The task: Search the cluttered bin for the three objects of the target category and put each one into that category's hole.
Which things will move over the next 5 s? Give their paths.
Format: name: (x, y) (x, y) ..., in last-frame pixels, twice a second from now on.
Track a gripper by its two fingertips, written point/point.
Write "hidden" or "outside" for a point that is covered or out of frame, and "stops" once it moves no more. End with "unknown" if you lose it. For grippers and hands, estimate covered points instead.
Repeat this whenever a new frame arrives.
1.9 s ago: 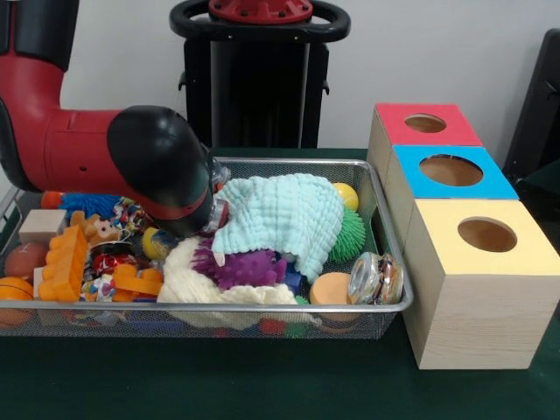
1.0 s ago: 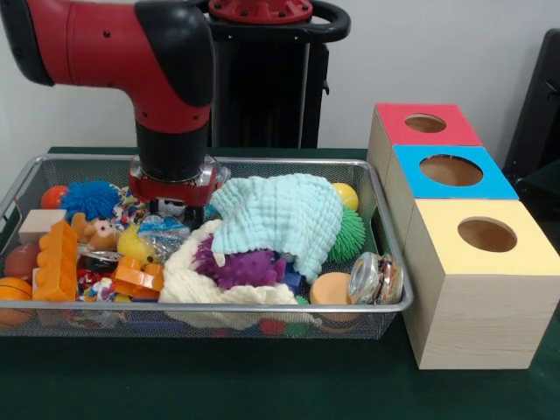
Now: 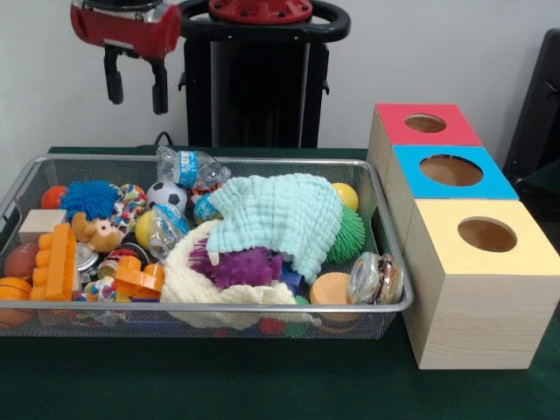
gripper: (150, 112)/(117, 104) (154, 130)/(120, 124) (182, 196)/(150, 191) (211, 215)/(179, 211) (207, 224)/(176, 221) (167, 203)/(137, 198) (129, 131)/(99, 125) (135, 153)/(104, 149) (149, 194)/(118, 190) (164, 206)/(133, 203) (158, 205)/(128, 202)

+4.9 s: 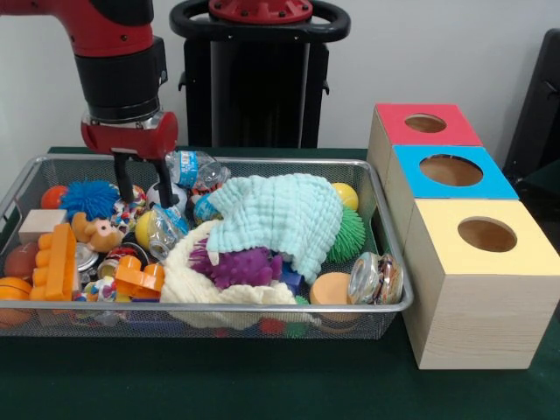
gripper: (158, 205)/(129, 202) (162, 216)/(132, 213) (177, 230)/(146, 229) (186, 235)/(158, 234) (169, 235)/(169, 235) (167, 236)/(167, 236) (162, 232)/(162, 232) (170, 223)/(142, 222) (170, 222)/(140, 221) (151, 219)/(124, 218) (131, 194)/(107, 193)

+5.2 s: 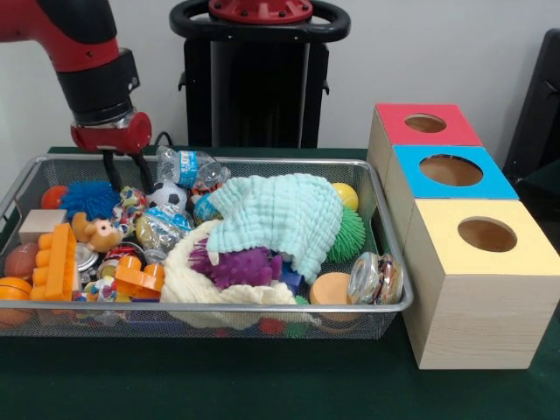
clear plastic bottle with blue label: (193, 169) (207, 171) (227, 165) stops
small soccer ball: (167, 198) (176, 195) (179, 200) (179, 201) (182, 192) stops
yellow ball: (156, 230) (157, 230) (149, 233) (146, 228) stops
multicoloured rope toy: (130, 208) (135, 210) (136, 199) (138, 198) stops
gripper: (139, 193)/(116, 191) (178, 207)/(152, 208) (200, 223)/(174, 226) (197, 224)/(171, 226) (190, 199)/(165, 201) (184, 148)/(156, 148) (210, 164)/(182, 165) (218, 184)/(190, 185) (197, 189)/(169, 190) (186, 186)/(159, 186) (174, 189)/(146, 189)

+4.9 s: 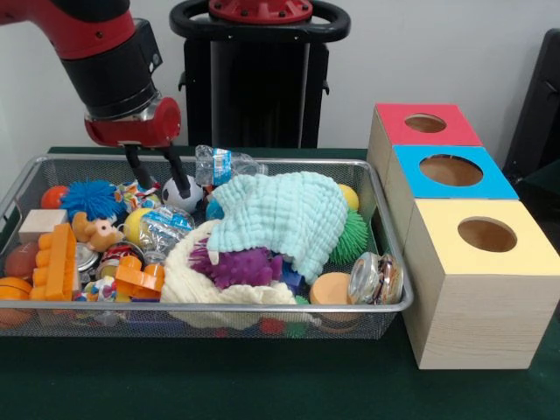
crushed clear plastic bottle: (165, 231) (165, 231) (165, 232) (165, 234) (165, 234) (165, 232) (165, 231) (165, 231) (166, 231) (172, 228) (178, 208)
gripper: (176, 189)/(148, 188) (157, 199)/(129, 198) (164, 233)/(135, 232) (192, 253)/(163, 252) (185, 261)/(156, 260) (150, 231)/(122, 229) (123, 188)/(95, 186) (146, 194)/(118, 193) (170, 210)/(143, 210) (189, 210)/(163, 211) (187, 195)/(163, 197)

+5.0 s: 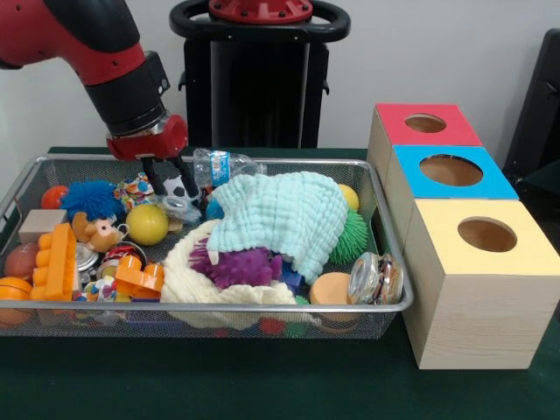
crushed clear plastic bottle: (178, 208) (170, 202) (165, 207) (174, 215) (184, 218) (185, 218) (178, 218) stops
gripper: (187, 195)/(163, 197) (173, 193)/(151, 194) (175, 193)/(152, 194) (177, 192)/(153, 194) (197, 200)/(172, 202) (199, 201)/(175, 203) (197, 200)/(172, 202) (173, 160)/(146, 161) (172, 162)/(144, 163) (171, 203)/(143, 204) (168, 227)/(142, 228)

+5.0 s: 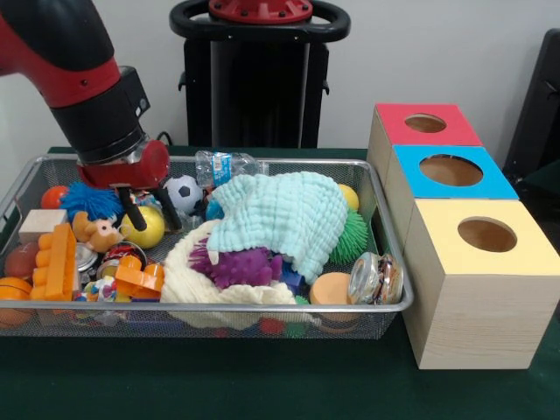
gripper: (168, 228)/(142, 228) (173, 238)/(146, 239) (168, 238)/(142, 239) (172, 219)/(145, 221) (211, 199)/(183, 202) (241, 188)/(214, 193) (191, 165)/(161, 169) (150, 142)/(117, 147) (203, 162)/(171, 172) (224, 166)/(193, 179) (246, 161)/(217, 175)

